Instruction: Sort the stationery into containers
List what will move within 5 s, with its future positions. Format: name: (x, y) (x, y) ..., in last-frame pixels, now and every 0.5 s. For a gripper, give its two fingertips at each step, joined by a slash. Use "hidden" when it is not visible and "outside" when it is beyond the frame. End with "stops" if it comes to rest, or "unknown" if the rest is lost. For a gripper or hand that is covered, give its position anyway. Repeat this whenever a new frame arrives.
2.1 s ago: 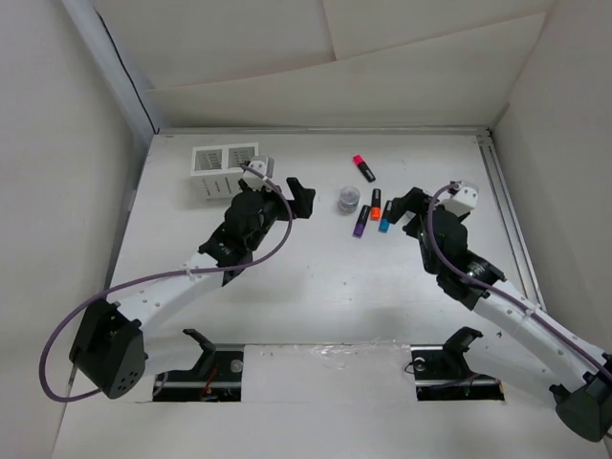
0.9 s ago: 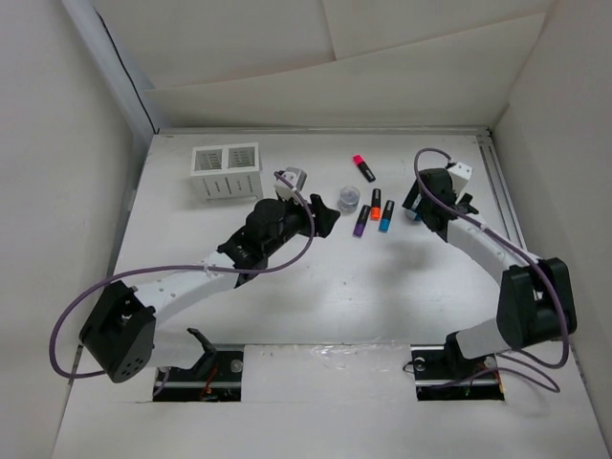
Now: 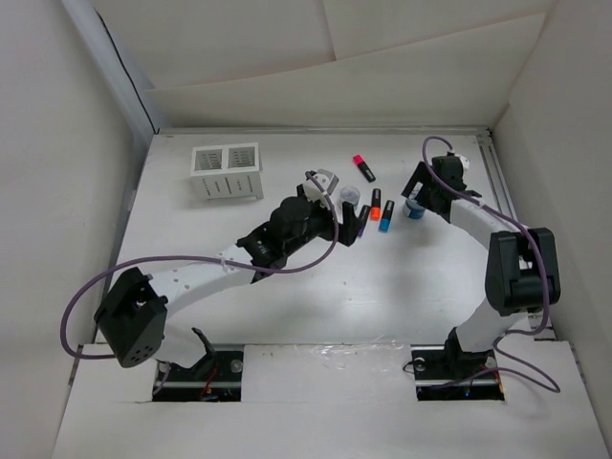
robot's left gripper: (332, 206)/(363, 221) (331, 205)/(361, 219) (335, 206)/(366, 222) (386, 197)/(416, 216) (400, 197)/(428, 216) (404, 194)/(431, 212) (407, 201)/(423, 212) (402, 171)/(422, 181) (283, 132)/(305, 129) (215, 146)/(234, 136) (193, 154)/(213, 144)
robot's right gripper: (408, 192)/(434, 205) (407, 195)/(429, 206) (406, 195)/(432, 207) (456, 127)/(485, 145) (459, 126)/(490, 141) (448, 135)/(478, 146) (444, 144)/(475, 152) (452, 145)/(484, 153) (414, 169)/(441, 176) (376, 194)/(402, 196) (370, 194)/(397, 195)

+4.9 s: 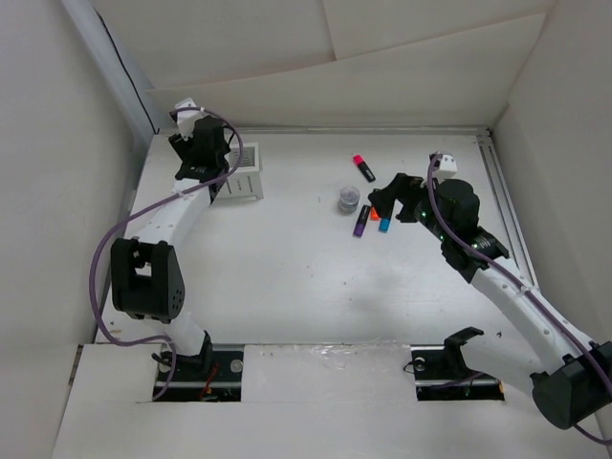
robot's left gripper: (191, 152)/(211, 142) (199, 158)/(217, 149) (197, 157)/(215, 148) (195, 157)/(214, 149) (190, 160)/(222, 146) (208, 133)/(226, 124) (330, 201)/(361, 210) (332, 199)/(362, 208) (341, 190)/(366, 198) (341, 192)/(358, 198) (291, 138)/(312, 139)
robot's right gripper: (370, 194)/(397, 196) (371, 193)/(398, 195) (369, 194)/(397, 196) (369, 194)/(396, 196) (369, 194)/(396, 196) (368, 195)/(396, 196) (392, 184)/(420, 191) stops

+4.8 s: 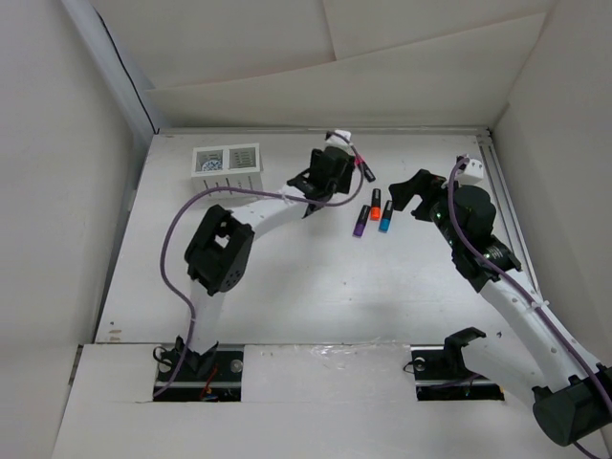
robot's left gripper: (324, 174)/(342, 177) (220, 120)/(240, 114) (196, 150)/(215, 142) (195, 151)/(214, 144) (196, 155)/(215, 147) (192, 155)/(219, 145) (315, 161)/(340, 162) (343, 215)/(369, 223) (352, 214)/(371, 221) (355, 213)/(369, 220) (358, 210)/(371, 216)
robot's right gripper: (392, 185)/(420, 191) (389, 186)/(417, 192) (387, 188)/(414, 192) (386, 188)/(414, 193) (386, 188)/(413, 193) (386, 188)/(413, 193) (410, 188)/(414, 189) stops

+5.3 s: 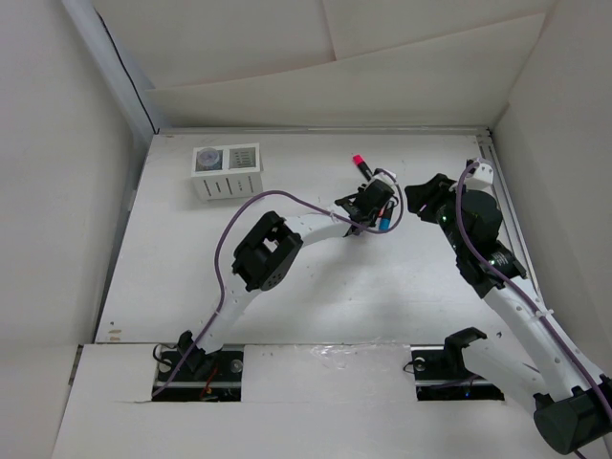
purple-capped highlighter: hidden hidden (253, 149) hidden hidden hidden hidden hidden (240, 164) stops
robot's left gripper: (361, 211)/(368, 214) (340, 202)/(348, 205) (244, 132)/(252, 129) (231, 129)/(239, 126) (229, 138)/(237, 136) (229, 139)/(236, 137) (234, 143)/(242, 140) (221, 140)/(239, 133) (316, 117)/(329, 115) (344, 168)/(356, 168) (372, 193)/(388, 196)
robot's right gripper: (407, 186)/(421, 190) (406, 187)/(419, 190) (405, 187)/(418, 190) (402, 188)/(415, 191) (401, 188)/(415, 191) (399, 189)/(412, 191) (397, 190)/(410, 192) (396, 190)/(409, 192) (407, 189)/(407, 189) (406, 187)/(415, 190) (406, 187)/(416, 190)

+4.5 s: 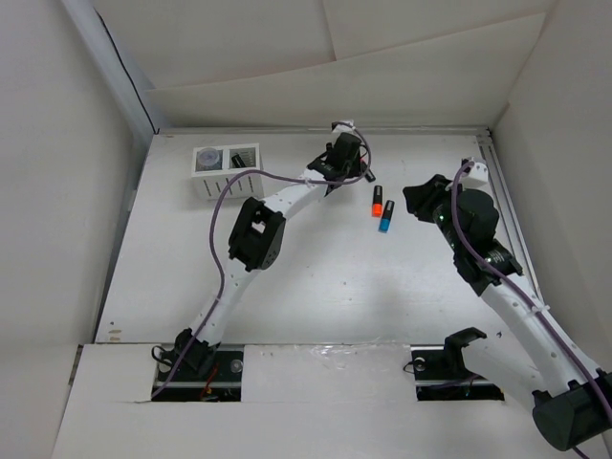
orange-capped highlighter: (377, 201) (377, 201) (377, 201) (377, 200) (373, 197) (355, 193) (289, 161) hidden hidden hidden (250, 160)
robot's left gripper: (344, 167)/(356, 167) (371, 194)/(387, 196) (368, 184)/(384, 187) (371, 192)/(383, 195) (371, 191)/(378, 193) (354, 192)/(362, 194) (275, 137)/(284, 135) (226, 128)/(234, 125) (222, 133)/(226, 132) (230, 134)/(236, 132) (282, 154)/(294, 150)
robot's right gripper: (406, 187)/(415, 190) (406, 187)/(416, 190) (406, 187)/(417, 190) (406, 187)/(416, 190) (407, 187)/(417, 189) (407, 187)/(417, 189) (405, 187)/(416, 190) (402, 189)/(412, 191) (400, 190)/(410, 192) (396, 194)/(396, 194) (370, 179)/(387, 182)

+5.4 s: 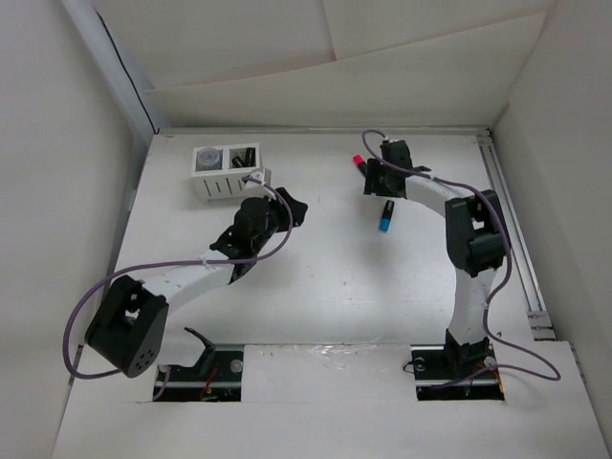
pink-capped highlighter: (363, 168) (363, 168) (363, 168) (363, 168) hidden hidden hidden (315, 198) (299, 195) (279, 184) (260, 172)
robot's left gripper: (293, 206)/(305, 204) (297, 206)/(308, 205) (297, 204)/(307, 203) (294, 205)/(305, 203) (292, 204)/(303, 203) (294, 204)/(309, 201) (296, 199)/(311, 196) (298, 193)/(312, 189) (305, 194)/(312, 192) (303, 186)/(307, 185) (246, 154)/(251, 151)
robot's right gripper: (367, 190)/(385, 192) (363, 179)/(381, 180) (360, 179)/(377, 179) (354, 179)/(369, 179) (358, 178)/(364, 178) (361, 200)/(367, 200) (330, 212)/(336, 211) (318, 217)/(324, 215) (312, 222)/(317, 220) (307, 221)/(322, 215) (326, 215)/(345, 208)

